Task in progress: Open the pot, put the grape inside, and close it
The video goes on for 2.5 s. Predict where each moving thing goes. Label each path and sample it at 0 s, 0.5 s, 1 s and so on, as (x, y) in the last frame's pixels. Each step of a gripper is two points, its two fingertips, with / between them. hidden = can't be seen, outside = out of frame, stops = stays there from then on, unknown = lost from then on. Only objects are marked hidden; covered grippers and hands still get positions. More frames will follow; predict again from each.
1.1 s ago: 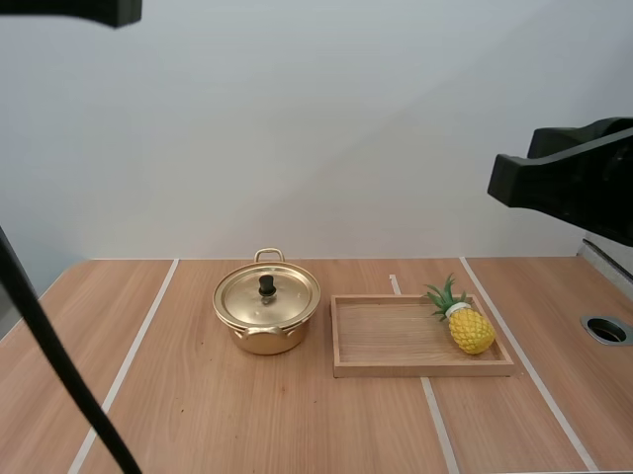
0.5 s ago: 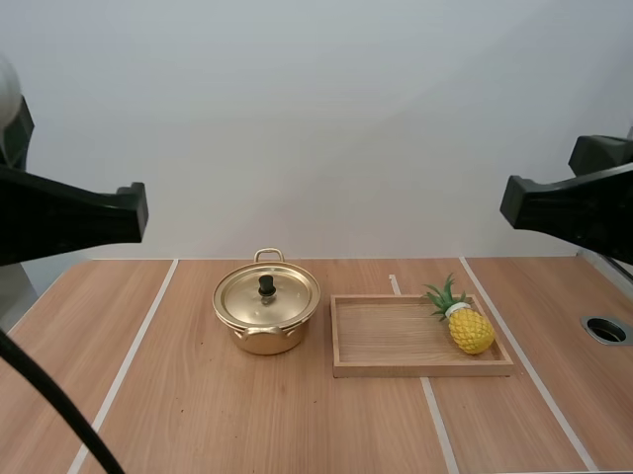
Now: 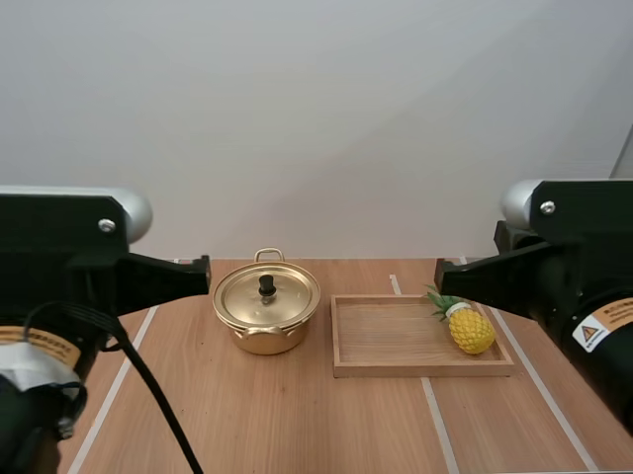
robot's left gripper: (119, 218)/(119, 218) (146, 264)/(146, 264) (179, 303)/(179, 303) (183, 336)/(183, 336) stops
robot's right gripper: (503, 235)/(503, 235) (484, 291)/(484, 291) (461, 342)/(461, 342) (462, 350)/(462, 350) stops

